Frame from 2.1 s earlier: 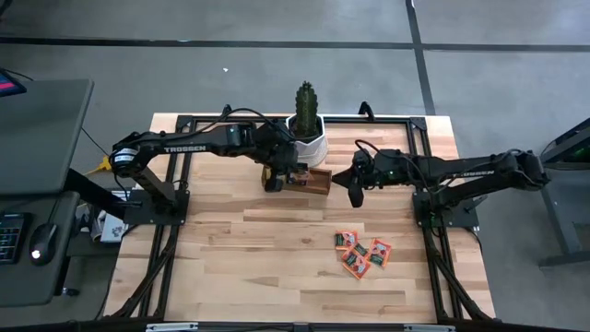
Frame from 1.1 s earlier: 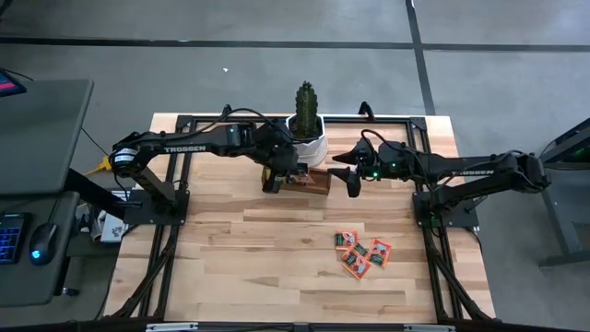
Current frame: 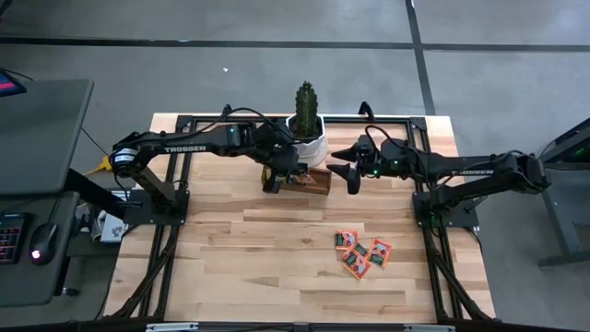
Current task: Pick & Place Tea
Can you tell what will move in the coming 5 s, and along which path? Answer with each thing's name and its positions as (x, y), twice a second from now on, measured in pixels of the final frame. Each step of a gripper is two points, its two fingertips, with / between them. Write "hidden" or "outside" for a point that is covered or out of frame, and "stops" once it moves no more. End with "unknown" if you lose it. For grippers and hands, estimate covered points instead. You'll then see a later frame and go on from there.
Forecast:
orange tea packet: (300, 177) (300, 177) (300, 177) (300, 177) (301, 177) (302, 177) (304, 177) (311, 176) (316, 173) stops
robot's left gripper: (299, 174)/(299, 174) (299, 174)/(299, 174) (298, 175)/(298, 175) (297, 175)/(297, 175) (297, 175)/(297, 175) (296, 176)/(296, 176) (296, 164)/(295, 170) (281, 143)/(281, 154) (280, 155)/(279, 165) (283, 155)/(282, 165) (285, 154)/(283, 164)
robot's right gripper: (326, 166)/(330, 155) (310, 174)/(313, 162) (300, 185)/(303, 173) (302, 183)/(304, 174) (302, 179)/(303, 175) (301, 175)/(301, 175) (306, 171)/(306, 171) (312, 166)/(312, 166) (317, 165)/(317, 165) stops

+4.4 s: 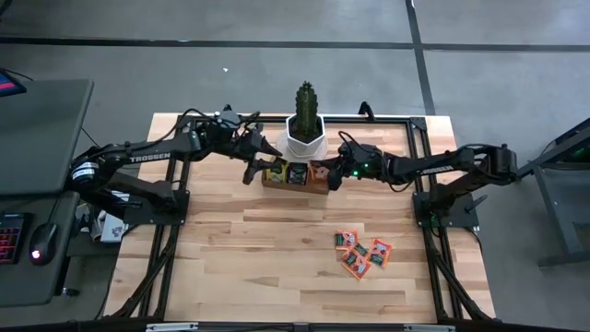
orange tea packet: (346, 240) (346, 240) (346, 240) (346, 240) (346, 240) (346, 240) (346, 240) (346, 240) (346, 240) (341, 243) (334, 243)
orange tea packet: (357, 255) (357, 255) (357, 255) (357, 255) (357, 255) (357, 255) (357, 255) (357, 255) (357, 255) (352, 257) (344, 259)
robot's left gripper: (283, 155)/(281, 165) (285, 153)/(283, 164) (285, 157)/(282, 167) (283, 162)/(280, 173) (276, 166)/(272, 176) (279, 187)/(275, 197) (306, 221)/(305, 232) (321, 233)/(322, 242) (330, 241)/(331, 249) (322, 245)/(325, 251) (319, 242)/(324, 247)
robot's right gripper: (321, 162)/(321, 162) (320, 164)/(320, 164) (319, 165)/(319, 164) (317, 167)/(320, 164) (327, 166)/(331, 162) (354, 186)/(357, 181) (356, 222)/(357, 215) (356, 234)/(356, 233) (353, 239)/(353, 239) (348, 243)/(348, 243) (340, 242)/(340, 242)

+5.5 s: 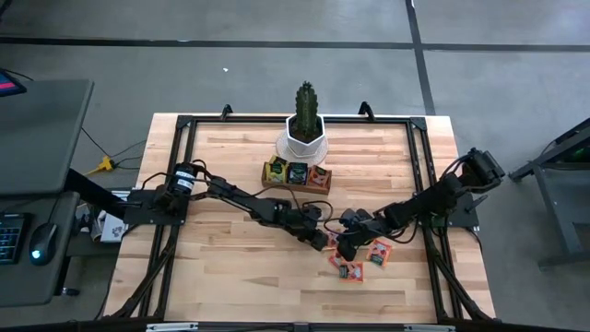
orange tea packet: (333, 241) (332, 240) (331, 239) (328, 227) (322, 208) (317, 198) stops
robot's left gripper: (317, 241)/(323, 245) (318, 238)/(325, 242) (321, 238)/(321, 238) (322, 227)/(322, 227) (312, 208)/(312, 208) (310, 189)/(310, 189) stops
robot's right gripper: (338, 239)/(338, 239) (334, 237)/(334, 237) (333, 237)/(333, 237) (329, 232)/(329, 232) (332, 208)/(332, 208) (329, 202)/(329, 192) (320, 201)/(321, 188) (315, 199)/(316, 187) (315, 194)/(316, 188) (315, 190)/(315, 190) (315, 188)/(315, 188)

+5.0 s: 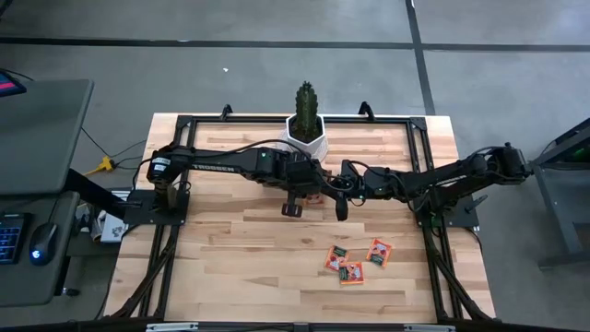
orange tea packet: (315, 197) (315, 198) (319, 199) (321, 191) (320, 176) stops
robot's left gripper: (309, 188)/(309, 188) (308, 177)/(306, 189) (293, 156)/(293, 169) (285, 176)/(285, 188) stops
robot's right gripper: (315, 188)/(315, 188) (317, 191)/(317, 191) (320, 193)/(320, 193) (322, 181)/(322, 181) (327, 165)/(327, 165) (322, 164)/(322, 164) (323, 163)/(323, 163) (323, 161)/(323, 161) (323, 160)/(323, 160) (321, 165)/(321, 165) (319, 172)/(322, 169)

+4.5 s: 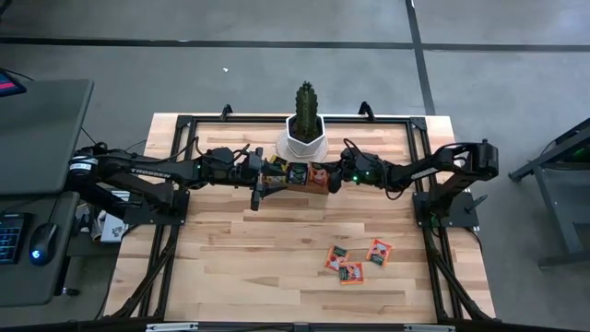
robot's left gripper: (289, 175)/(288, 187) (289, 175)/(288, 187) (289, 176)/(288, 188) (292, 207)/(290, 219) (314, 241)/(312, 253) (329, 256)/(329, 258) (336, 263)/(336, 263) (336, 264)/(336, 264) (333, 267)/(333, 267) (325, 269)/(325, 269) (324, 267)/(324, 267)
robot's right gripper: (321, 165)/(321, 165) (319, 172)/(322, 169) (323, 174)/(327, 166) (346, 201)/(346, 200) (355, 215)/(355, 215) (361, 220)/(361, 220) (361, 221)/(362, 218) (360, 219)/(361, 216) (360, 218)/(360, 216) (353, 234)/(355, 228) (346, 254)/(350, 246)

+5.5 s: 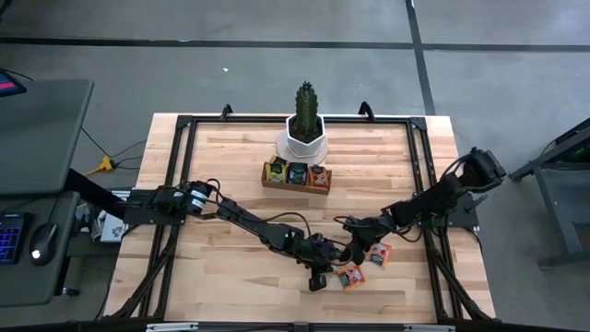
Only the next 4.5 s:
orange tea packet: (340, 263) (340, 262) (340, 258) (338, 240) (337, 221) (333, 203) (323, 182) (319, 175) stops
robot's left gripper: (325, 267)/(325, 267) (325, 266)/(325, 266) (327, 267)/(327, 268) (320, 245)/(320, 254) (295, 215)/(295, 225) (276, 211)/(278, 219) (268, 199)/(270, 206) stops
robot's right gripper: (340, 262)/(344, 254) (341, 259)/(344, 255) (342, 256)/(342, 256) (341, 254)/(341, 254) (341, 242)/(341, 242) (340, 198)/(340, 198) (327, 169)/(327, 169) (326, 174)/(326, 174) stops

